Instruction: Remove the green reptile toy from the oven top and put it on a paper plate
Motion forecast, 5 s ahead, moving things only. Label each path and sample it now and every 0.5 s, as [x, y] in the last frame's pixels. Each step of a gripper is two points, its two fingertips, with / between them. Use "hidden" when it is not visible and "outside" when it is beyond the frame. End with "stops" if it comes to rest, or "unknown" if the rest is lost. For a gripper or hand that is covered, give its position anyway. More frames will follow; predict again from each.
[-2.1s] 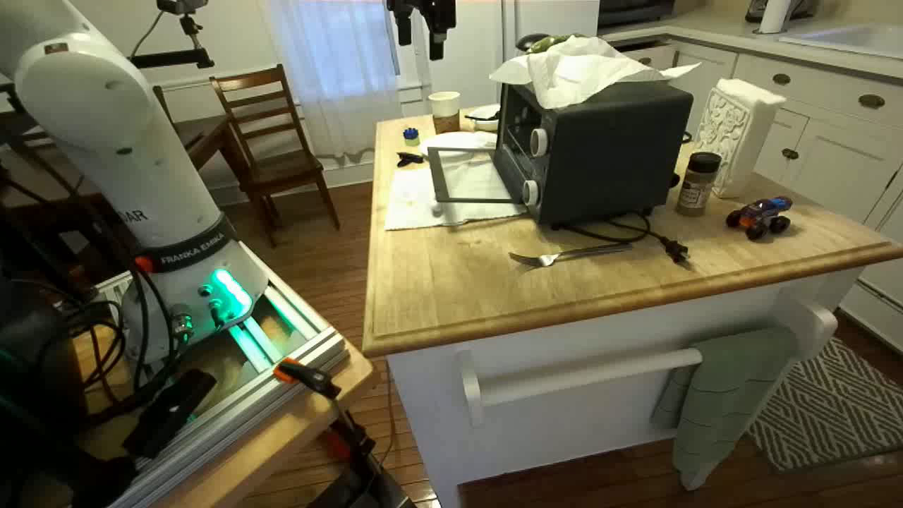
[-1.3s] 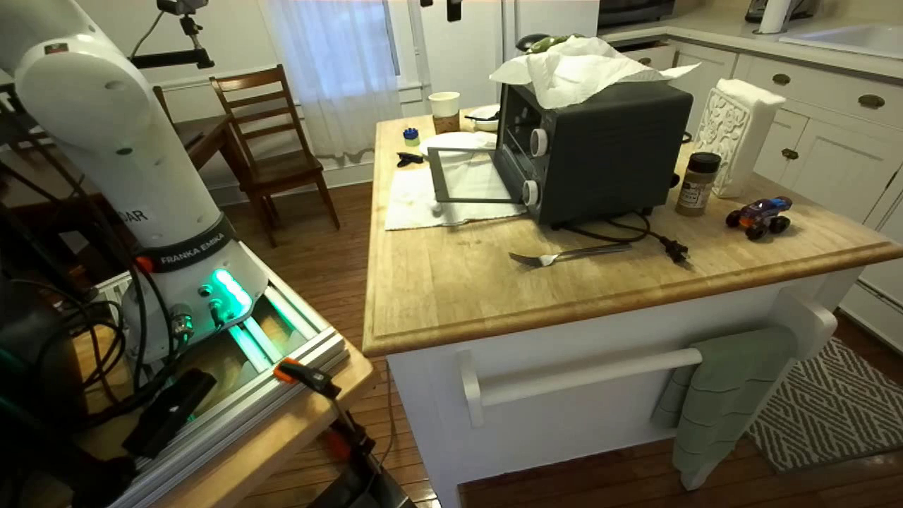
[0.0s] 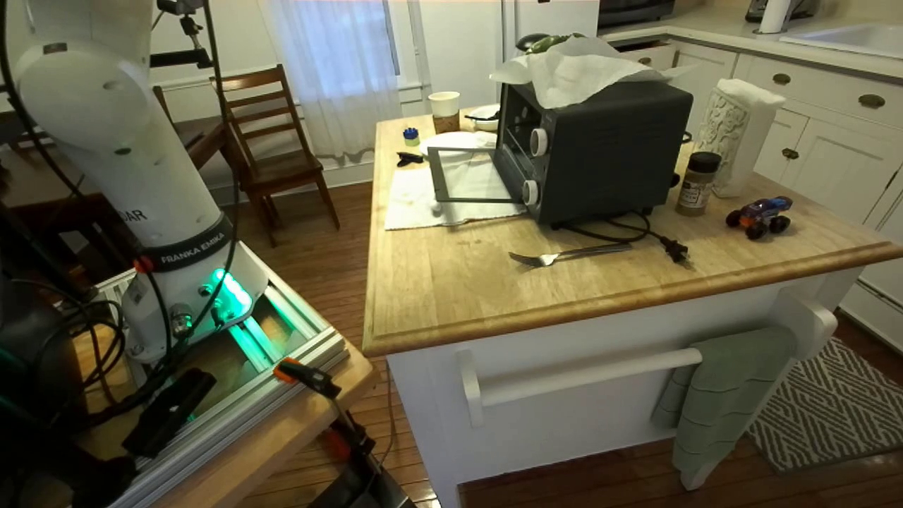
green reptile toy: [556, 47] [556, 47] [556, 47] [556, 46] [555, 44] [513, 20] [483, 7] [474, 13] [466, 40] [458, 75] [449, 91]
gripper: [544, 1]/outside [562, 20]/[557, 13] [565, 39]/[559, 32] [563, 52]/[559, 47] [561, 50]/[557, 47] [514, 20]/[507, 18] [483, 9]/[472, 2] [482, 12]/[471, 5] [470, 47]/[460, 37] [466, 90]/[456, 78] [455, 98]/[447, 85]

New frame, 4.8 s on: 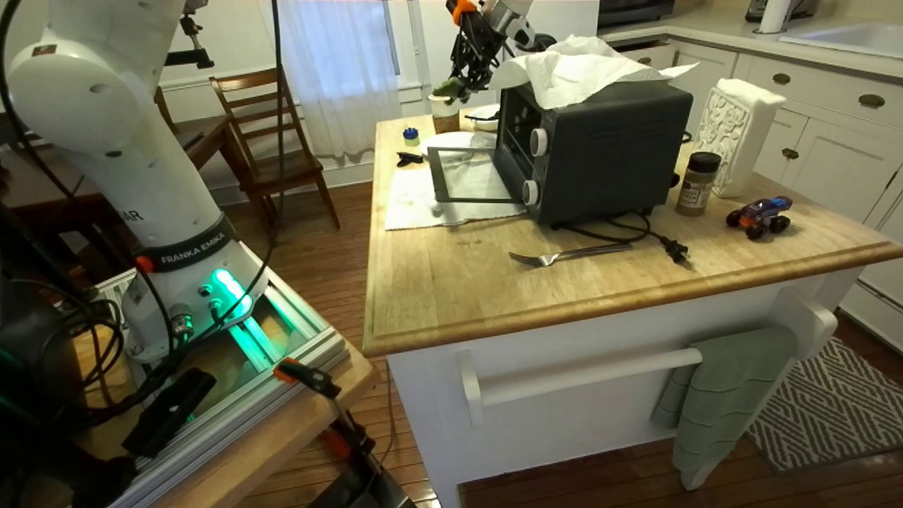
green reptile toy: [453, 89] [444, 93] [436, 101] [432, 111] [432, 116] [435, 118] [445, 128] [451, 139] stops
gripper: [460, 98]/[452, 86] [447, 98]/[440, 85] [438, 108]/[432, 94] [437, 123]/[432, 110] [436, 124]/[431, 111] [440, 126]/[436, 112] [449, 135]/[447, 121] [452, 141]/[450, 127] [452, 145]/[449, 126] [454, 149]/[450, 128] [441, 133]/[435, 106]

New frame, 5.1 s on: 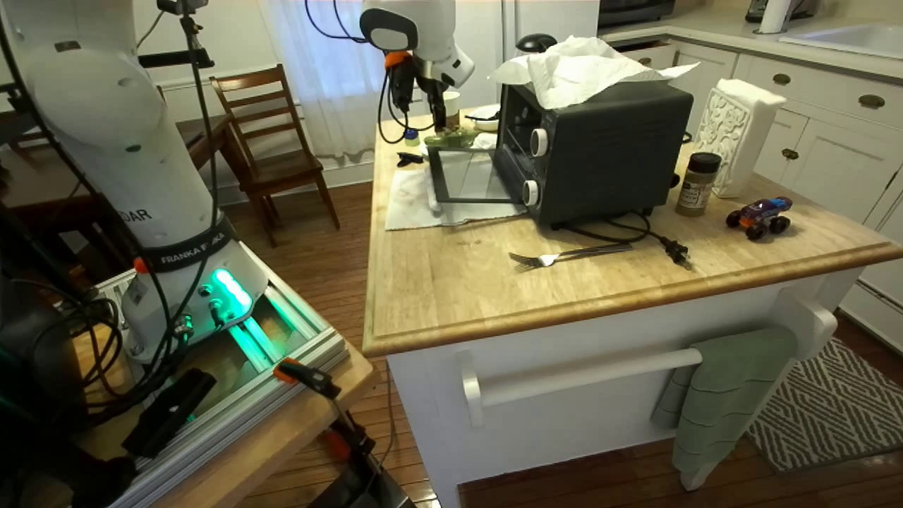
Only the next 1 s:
gripper: [438, 131]/[432, 104] [429, 124]/[425, 102] [432, 110]/[428, 91]

